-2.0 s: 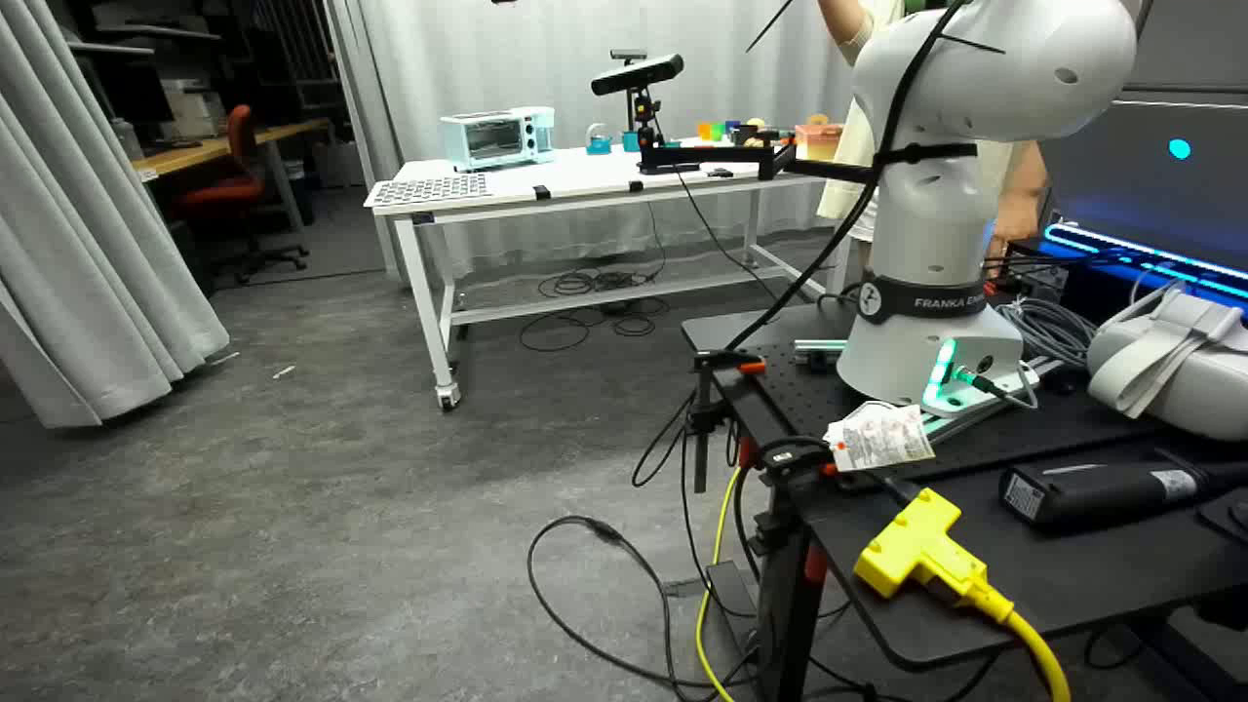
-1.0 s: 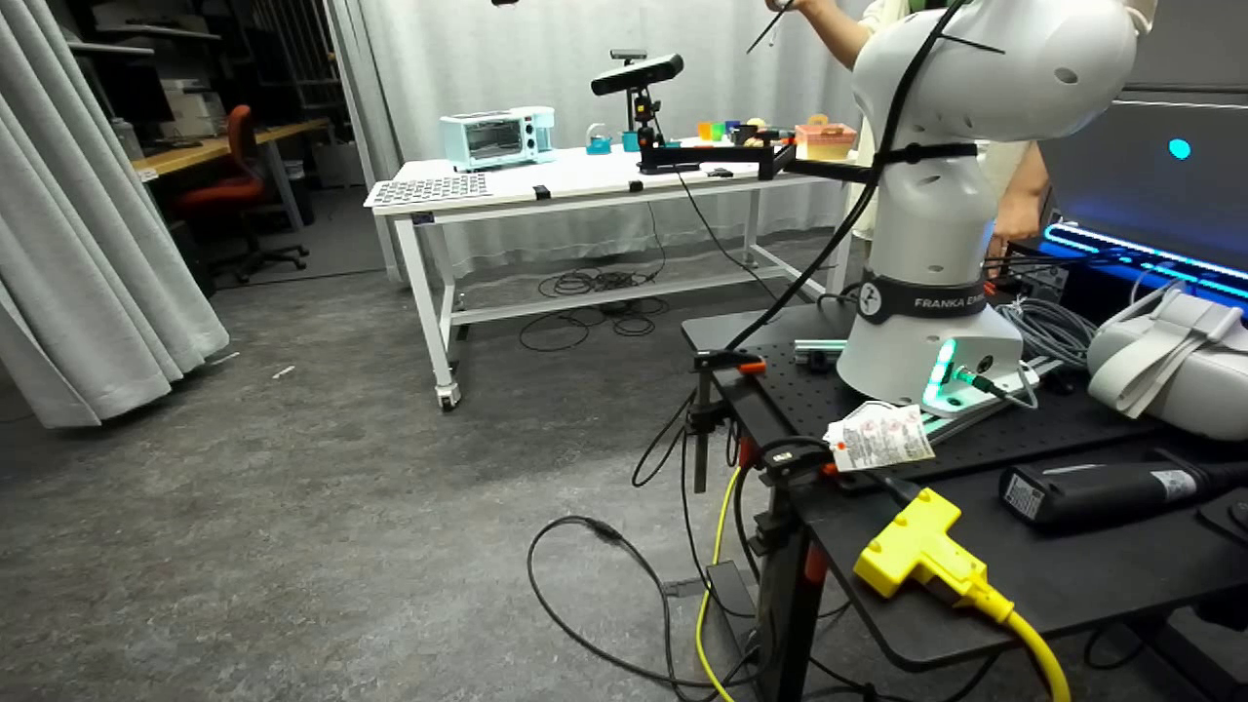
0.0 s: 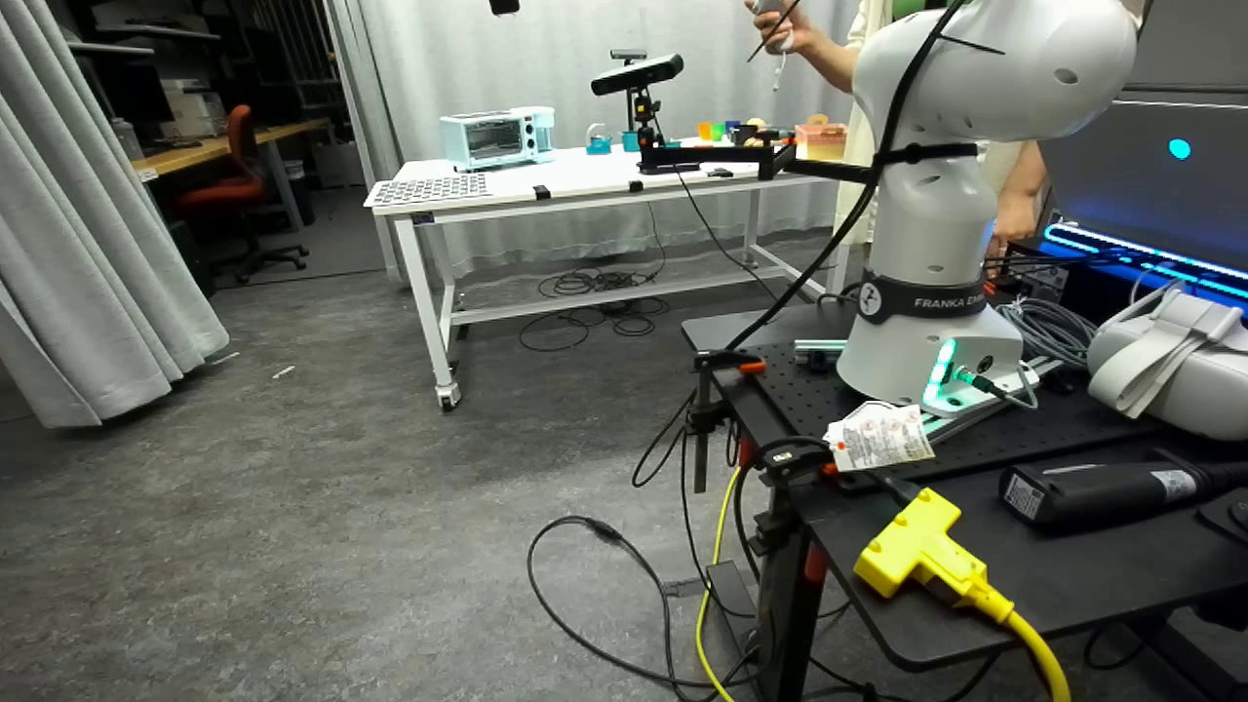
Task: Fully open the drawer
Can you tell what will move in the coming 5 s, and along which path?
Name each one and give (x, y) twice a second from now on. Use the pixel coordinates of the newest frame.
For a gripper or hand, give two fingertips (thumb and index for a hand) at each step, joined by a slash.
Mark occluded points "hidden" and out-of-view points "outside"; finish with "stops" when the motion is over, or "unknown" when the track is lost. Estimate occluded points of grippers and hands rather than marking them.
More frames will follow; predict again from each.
human hand on the left: (768, 0)/(747, 4) (777, 28)/(751, 30) (787, 27)/(760, 33) (801, 36)/(775, 42) (817, 60)/(792, 64) (819, 60)/(798, 56) (790, 93)/(762, 91) (783, 121)/(749, 121) (786, 123)/(749, 119) (789, 132)/(758, 132) (772, 170)/(749, 177)
gripper: (506, 8)/outside (498, 8)/outside (474, 16)/outside (479, 20)/outside (453, 94)/(472, 86) (512, 220)/(568, 230) (524, 232)/(588, 243) (482, 319)/(535, 348) (471, 485)/(539, 536) (464, 523)/(538, 576) (490, 577)/(550, 635)

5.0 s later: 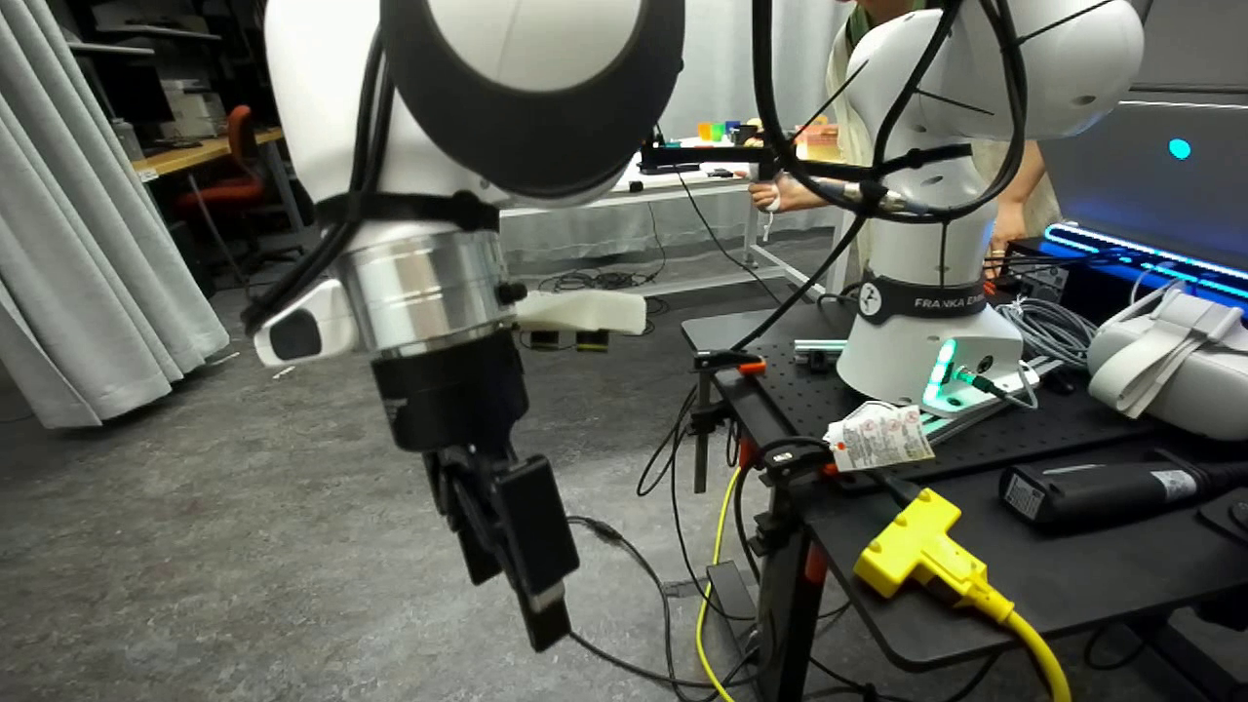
human hand on the left: (772, 170)/(749, 177) outside outside (774, 197)/(751, 203) outside outside (764, 203)/(731, 201) (764, 204)/(731, 204) (758, 193)/(728, 195) (758, 182)/(734, 188) (764, 174)/(742, 179)
gripper: (490, 577)/(550, 635) outside outside outside outside outside outside outside outside outside outside

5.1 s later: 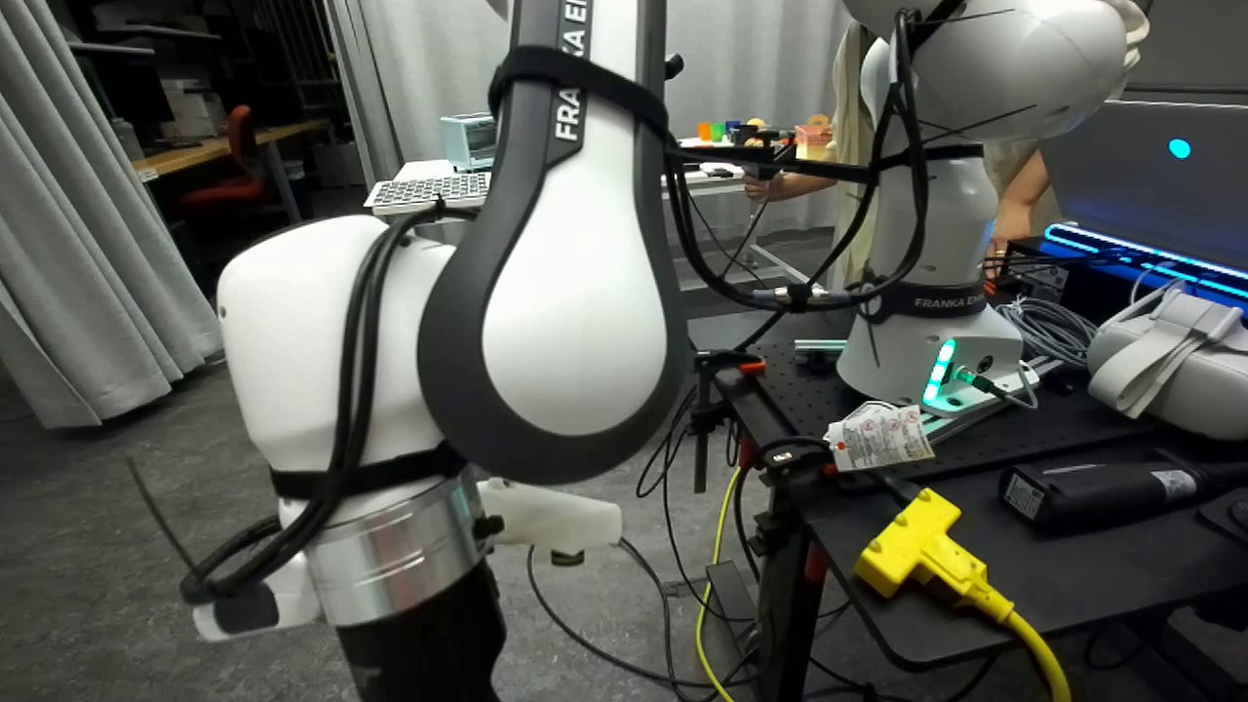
white drawer with wooden front: hidden (946, 688) (946, 688) (946, 688) (946, 688) (946, 688) (778, 660) (598, 630) (552, 595) stops
human hand on the left: (764, 174)/(743, 177) (773, 115)/(740, 107) (779, 118)/(749, 125) (772, 135)/(741, 135) outside outside outside (794, 121)/(766, 133) (801, 117)/(776, 133) (805, 93)/(780, 102) (798, 60)/(772, 60)
gripper: outside (434, 693)/outside outside outside outside outside outside (566, 626)/(567, 627) (590, 508)/(591, 508) (596, 411)/(597, 411) (553, 364)/(554, 364)

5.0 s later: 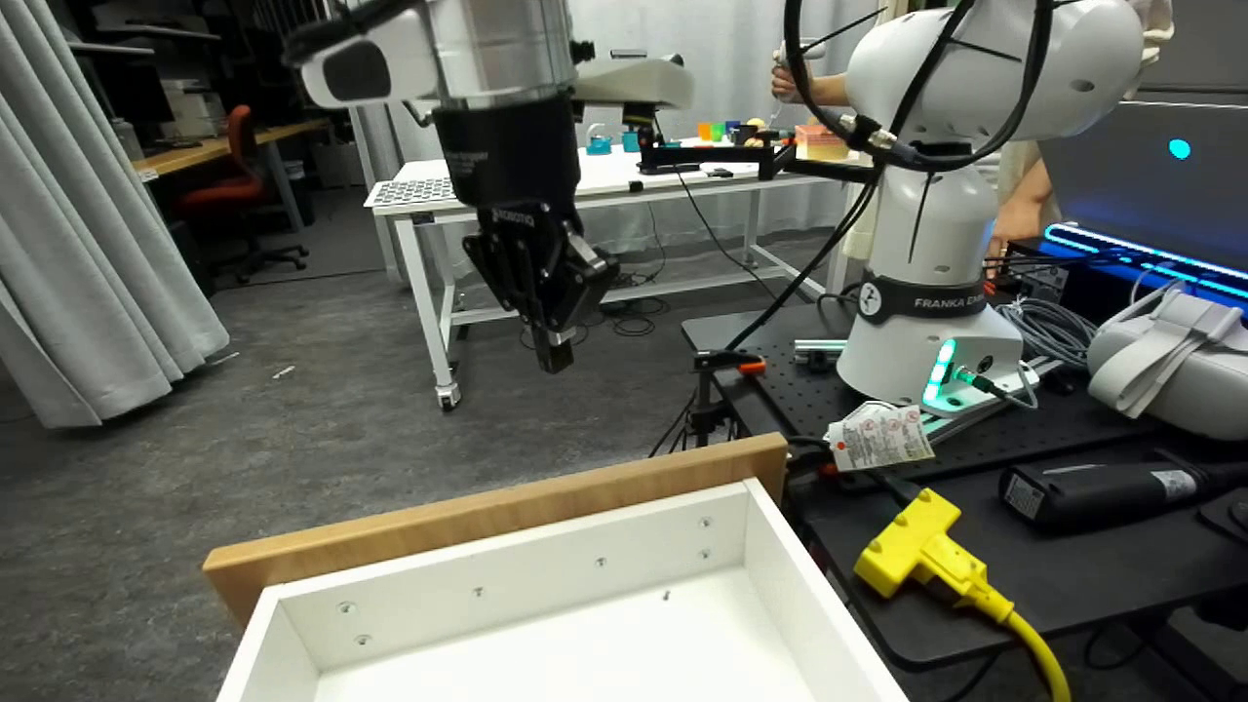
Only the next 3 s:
human hand on the left: (798, 60)/(772, 60) (790, 52)/(760, 45) (786, 44)/(753, 32) (787, 36)/(754, 25) (790, 105)/(768, 116) outside outside
human hand on the right: (996, 238)/(989, 261) (996, 238)/(989, 261) (996, 238)/(989, 261) (996, 238)/(989, 261) (996, 238)/(989, 261) (1019, 219)/(1010, 240) outside
gripper: (553, 364)/(554, 364) (539, 396)/(541, 396) (457, 424)/(552, 453) (366, 400)/(564, 448) (359, 406)/(575, 448) stops

